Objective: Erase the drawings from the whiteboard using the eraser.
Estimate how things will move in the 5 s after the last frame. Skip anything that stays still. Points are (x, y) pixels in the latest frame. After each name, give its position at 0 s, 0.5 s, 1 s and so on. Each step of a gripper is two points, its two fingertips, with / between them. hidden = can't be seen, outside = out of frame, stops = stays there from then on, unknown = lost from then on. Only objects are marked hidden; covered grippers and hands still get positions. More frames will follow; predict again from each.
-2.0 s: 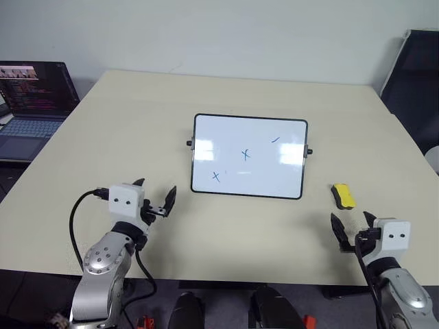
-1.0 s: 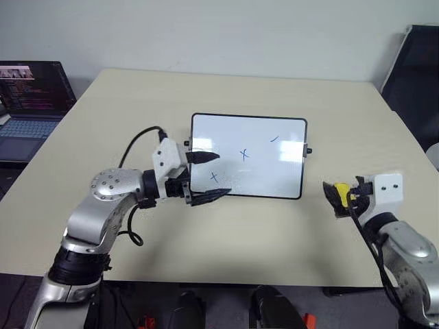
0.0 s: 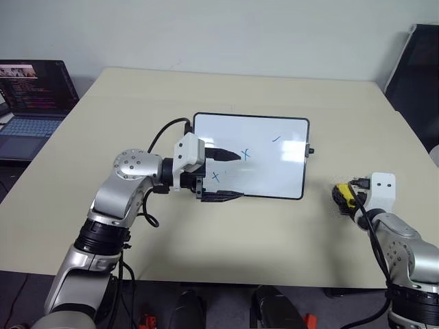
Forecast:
yellow and black eraser: (343, 196) (344, 194) (309, 171) (290, 147) (281, 144) (274, 152) (276, 160) (273, 176) (272, 190) (261, 169) (250, 148)
left gripper: (241, 158)/(244, 194) (234, 160)/(240, 193) (225, 140)/(239, 169) (220, 138)/(237, 164) (218, 141)/(236, 168) (218, 143)/(235, 170) (203, 150)/(221, 174) (182, 155)/(204, 175) (167, 159)/(191, 176) (180, 158)/(202, 178) (193, 158)/(213, 180)
right gripper: (333, 188)/(352, 184) (333, 184)/(351, 182) (295, 164)/(314, 163) (277, 143)/(295, 139) (271, 144)/(285, 137) (264, 152)/(278, 144) (263, 159)/(279, 152) (259, 174)/(276, 168) (255, 186)/(274, 182) (247, 167)/(264, 161) (239, 149)/(254, 141)

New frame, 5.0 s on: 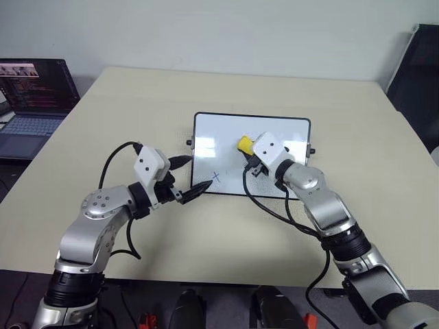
yellow and black eraser: (250, 148) (251, 149) (251, 147) (254, 150) (256, 166) (264, 187) (252, 181) (227, 166) (224, 171) (228, 178) (232, 178)
left gripper: (193, 158)/(213, 180) (193, 157)/(214, 180) (194, 158)/(214, 181) (189, 159)/(210, 181) (177, 161)/(199, 181) (171, 165)/(195, 183) (171, 174)/(195, 193) (171, 183)/(192, 203) (173, 185)/(193, 204) (177, 182)/(197, 202) (182, 178)/(202, 199)
right gripper: (239, 149)/(254, 141) (241, 151)/(255, 142) (242, 150)/(255, 140) (244, 153)/(257, 142) (241, 166)/(257, 157) (247, 186)/(264, 178) (239, 182)/(252, 172) (220, 172)/(226, 158) (219, 178)/(223, 163) (223, 184)/(228, 169) (226, 184)/(231, 169)

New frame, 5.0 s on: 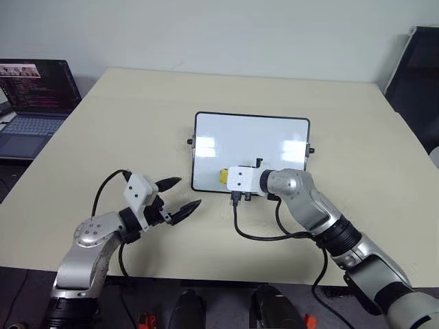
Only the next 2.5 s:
yellow and black eraser: (232, 178) (288, 165) (333, 195) (338, 196) (342, 198) (344, 198)
left gripper: (182, 178)/(202, 199) (219, 149)/(235, 178) (277, 177)/(279, 211) (245, 168)/(256, 195) (213, 159)/(234, 179) (181, 158)/(211, 171)
right gripper: (226, 184)/(231, 169) (275, 166)/(293, 159) (322, 189)/(340, 186) (322, 189)/(347, 187) (322, 190)/(354, 188) (325, 199)/(360, 200)

